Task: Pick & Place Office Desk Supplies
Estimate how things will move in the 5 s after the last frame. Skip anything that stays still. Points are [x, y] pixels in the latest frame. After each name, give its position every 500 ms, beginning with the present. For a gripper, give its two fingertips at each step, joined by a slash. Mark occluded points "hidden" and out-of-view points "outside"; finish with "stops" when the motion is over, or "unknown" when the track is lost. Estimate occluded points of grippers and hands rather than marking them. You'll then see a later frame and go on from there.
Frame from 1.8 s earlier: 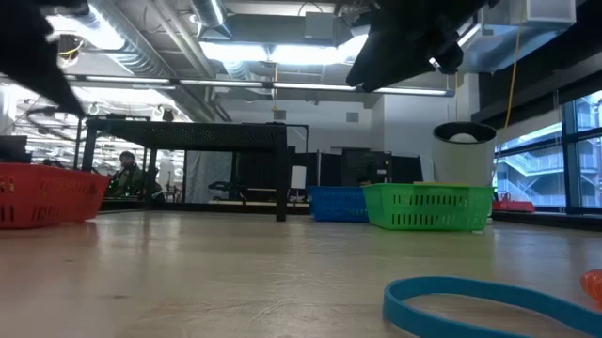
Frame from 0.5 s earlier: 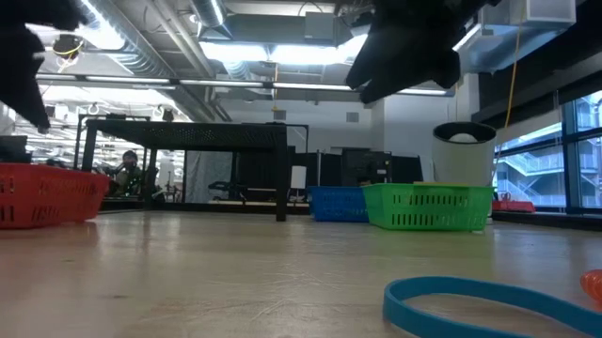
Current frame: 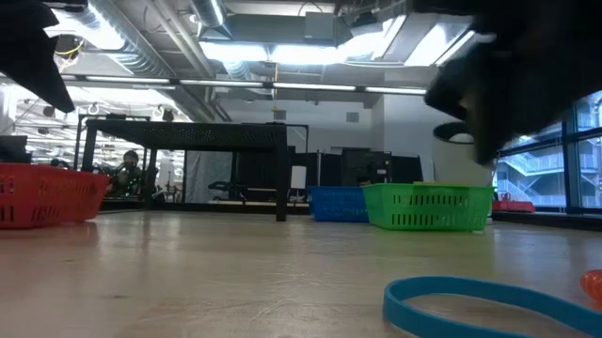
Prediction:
red coiled hair tie: [594, 286] [594, 286] [588, 287] [574, 268] [561, 237] hidden [356, 76] [359, 100] [364, 140] [363, 169] [352, 179]
robot's left gripper: [66, 107]/[70, 110] [66, 107]/[70, 110] [69, 106]/[73, 108] [70, 106]/[74, 108] [81, 101]/[85, 102] [116, 81]/[121, 81] [123, 85]/[129, 85] [123, 84]/[129, 84] [132, 81]/[138, 81] [135, 84]/[142, 85] [135, 84]/[141, 85]
robot's right gripper: [539, 129]/[488, 159] outside/[559, 285] [600, 311]/[515, 281] [583, 304]/[565, 298] [394, 76]/[392, 78] outside [346, 7]/[348, 8] [375, 130]/[377, 131] [375, 148]/[377, 149] [368, 164]/[370, 165] [354, 170]/[359, 171]

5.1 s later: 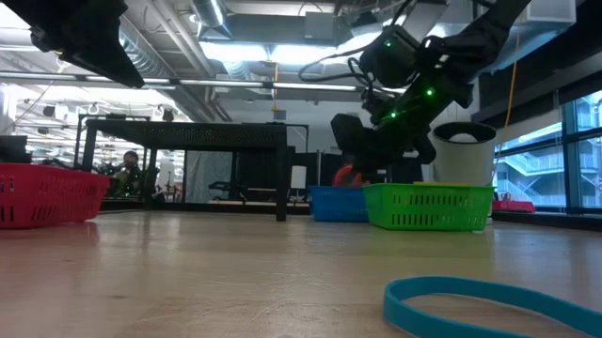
black hair tie: hidden hidden hidden hidden hidden hidden hidden hidden [205, 96] [114, 138] [60, 158]
robot's left gripper: [135, 84]/[141, 85] [139, 85]/[145, 86] [157, 86]/[156, 80] outside outside outside [177, 7]/[176, 6] outside [205, 88]/[205, 88] [107, 143]/[107, 144] [63, 157]/[64, 158]
robot's right gripper: [352, 172]/[359, 173] [347, 171]/[365, 174] [335, 127]/[350, 136] [331, 106]/[345, 119] [332, 106]/[345, 119] [332, 107]/[345, 119] [332, 107]/[346, 119] [336, 104]/[351, 115] stops

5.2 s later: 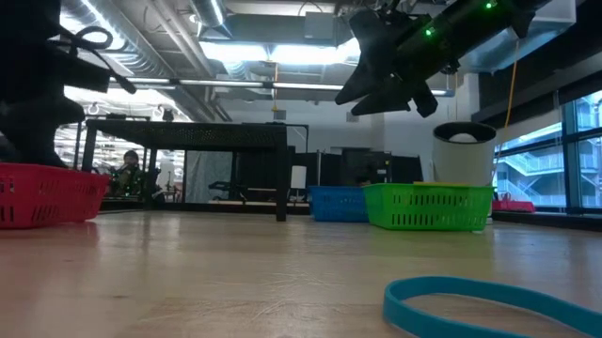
robot's left gripper: [43, 167]/[45, 169] [41, 164]/[47, 170] [59, 142]/[67, 147] [61, 143]/[69, 148] [69, 146]/[77, 150] [76, 144]/[83, 148] stops
robot's right gripper: [337, 103]/[351, 114] [337, 103]/[351, 114] [333, 102]/[346, 115] [376, 11]/[371, 58] outside outside outside outside outside outside outside

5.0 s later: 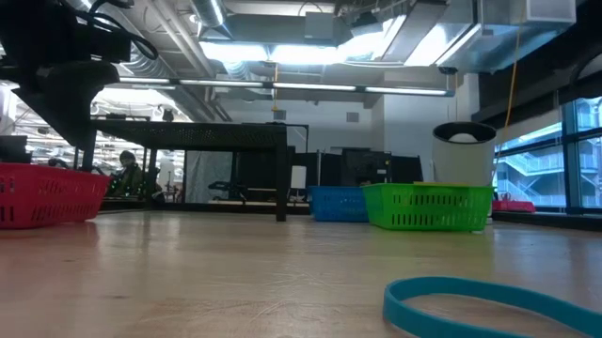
thin yellow rubber band: hidden hidden [507, 68] [456, 76] [372, 89] [324, 94] [302, 93] [280, 91] [278, 94] [276, 90] [230, 72]
robot's left gripper: [78, 144]/[85, 148] [84, 142]/[91, 146] [127, 133]/[131, 136] [224, 67]/[222, 56] [291, 11]/outside [308, 27]/[318, 2] [310, 32]/[315, 1] [307, 32]/[308, 31] [306, 35]/[306, 35] [303, 27]/[303, 26] outside
robot's right gripper: outside outside outside [429, 12]/[429, 13] [369, 20]/[369, 20] [325, 17]/[325, 17] outside outside outside outside outside/[426, 7]

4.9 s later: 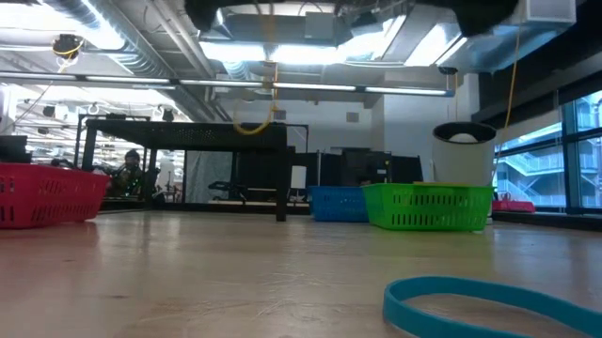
thin yellow rubber band: [262, 68] [100, 92] [33, 128] [8, 151] [14, 153] hidden hidden hidden hidden hidden hidden
wide blue rubber band: [499, 313] [499, 313] [499, 313] [499, 313] [499, 313] [499, 313] [499, 313] [497, 312] [488, 309] [478, 310] [369, 220]
robot's left gripper: outside [135, 33]/[134, 32] [61, 99]/[61, 99] [32, 126]/[32, 125] [27, 127]/[28, 125] [15, 131]/[18, 130] [42, 123]/[46, 120] [58, 114]/[60, 108] [60, 110]/[58, 104] [60, 109]/[58, 103] [86, 93]/[84, 85]
robot's right gripper: outside outside/[514, 70] outside/[511, 71] [575, 9]/[499, 75] [570, 11]/[496, 76] [571, 10]/[498, 77] outside/[539, 131] [484, 194]/[418, 197] [432, 334]/[384, 292] outside/[428, 336] [367, 176]/[367, 176]

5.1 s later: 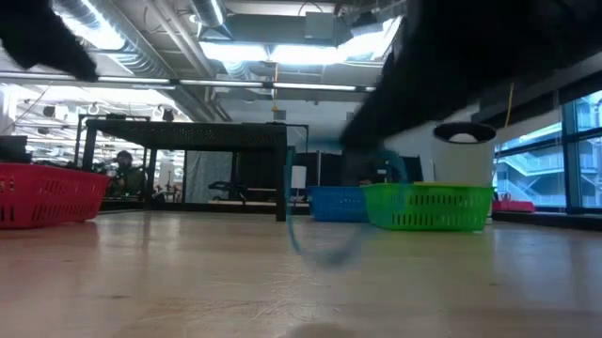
wide blue rubber band: [342, 197] [273, 14] [268, 6] hidden hidden [245, 4] hidden [268, 5] [233, 23] [90, 86] [53, 124]
robot's left gripper: [96, 80]/[93, 71] outside outside [257, 3]/outside outside outside outside outside outside [106, 83]/[105, 83] [48, 113]/[48, 112]
robot's right gripper: [350, 141]/[350, 142] [307, 3]/[307, 3] outside outside outside outside outside outside outside outside outside

